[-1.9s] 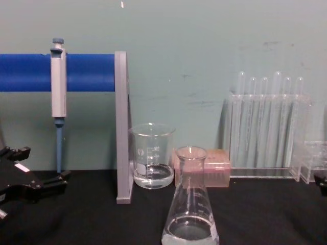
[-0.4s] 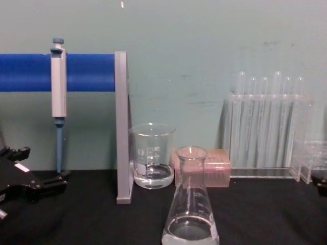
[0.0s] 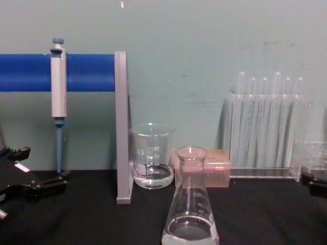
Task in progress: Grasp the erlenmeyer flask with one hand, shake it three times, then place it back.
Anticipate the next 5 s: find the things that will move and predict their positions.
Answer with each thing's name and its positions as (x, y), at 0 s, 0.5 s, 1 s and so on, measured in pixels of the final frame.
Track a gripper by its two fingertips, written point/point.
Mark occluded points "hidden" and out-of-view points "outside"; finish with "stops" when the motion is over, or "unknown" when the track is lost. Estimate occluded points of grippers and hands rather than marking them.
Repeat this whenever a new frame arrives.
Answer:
robot's right gripper: (306, 176)/outside (269, 182)/(301, 160) (232, 184)/(261, 160) (216, 184)/(242, 161) (204, 183)/(230, 160) (193, 182)/(218, 159) (185, 176)/(211, 155) (178, 173)/(204, 152) (174, 174)/(199, 153) stops

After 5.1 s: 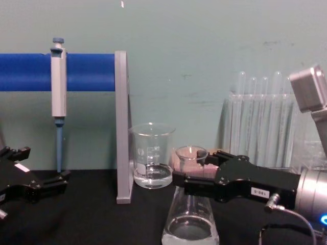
glass erlenmeyer flask: (191, 203) (192, 203) (192, 202) (194, 197) (208, 171) (230, 149) (230, 154) (229, 158) (224, 164) (199, 175) (210, 166)
robot's right gripper: (174, 174)/(199, 154) (180, 169)/(193, 158) (181, 169)/(192, 159) (181, 167)/(193, 157) (201, 126)/(215, 120) (230, 106)/(247, 102) (239, 114)/(257, 109) (239, 115)/(256, 110) (212, 123)/(228, 116) (186, 134)/(201, 124) (197, 126)/(213, 117)

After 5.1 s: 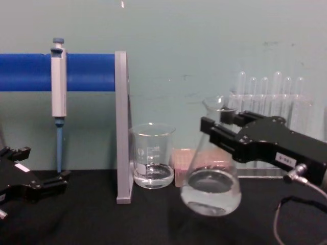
glass erlenmeyer flask: (214, 163) (262, 149) (304, 145) (295, 148) (253, 154) (221, 159) (222, 159) (251, 153) (279, 146) (282, 147) (284, 147)
robot's right gripper: (205, 121)/(222, 113) (254, 109)/(272, 103) (303, 107)/(323, 103) (289, 109)/(309, 105) (243, 114)/(261, 107) (209, 118)/(225, 111) (206, 118)/(222, 111) (234, 113)/(252, 106) (273, 107)/(292, 102) (302, 107)/(322, 103) (303, 108)/(323, 104)

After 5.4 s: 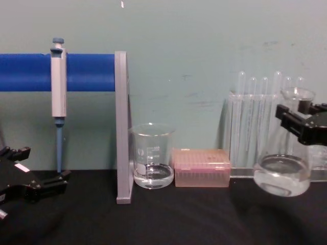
glass erlenmeyer flask: (287, 148) (247, 154) (221, 161) (214, 165) (211, 168) (208, 174) (206, 181) (204, 189) (202, 196) (200, 199) (199, 201)
robot's right gripper: (281, 109)/(300, 104) (240, 113)/(257, 107) (212, 119)/(228, 112) (205, 123)/(220, 116) (203, 124)/(218, 117) (200, 133)/(214, 125) (197, 142)/(211, 135) (194, 151)/(207, 142) (191, 158)/(204, 149) (187, 165)/(199, 155) (186, 167)/(198, 158)

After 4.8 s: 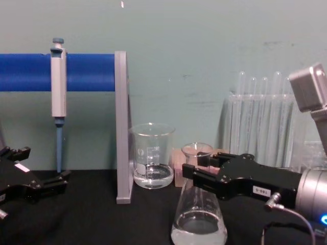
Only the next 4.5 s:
robot's right gripper: (185, 166)/(198, 157) (186, 169)/(198, 160) (186, 170)/(199, 160) (182, 176)/(202, 161) (179, 178)/(206, 157) (180, 177)/(207, 156) (195, 185)/(221, 162) (242, 188)/(271, 168) (266, 164)/(303, 149) (269, 171)/(307, 160)

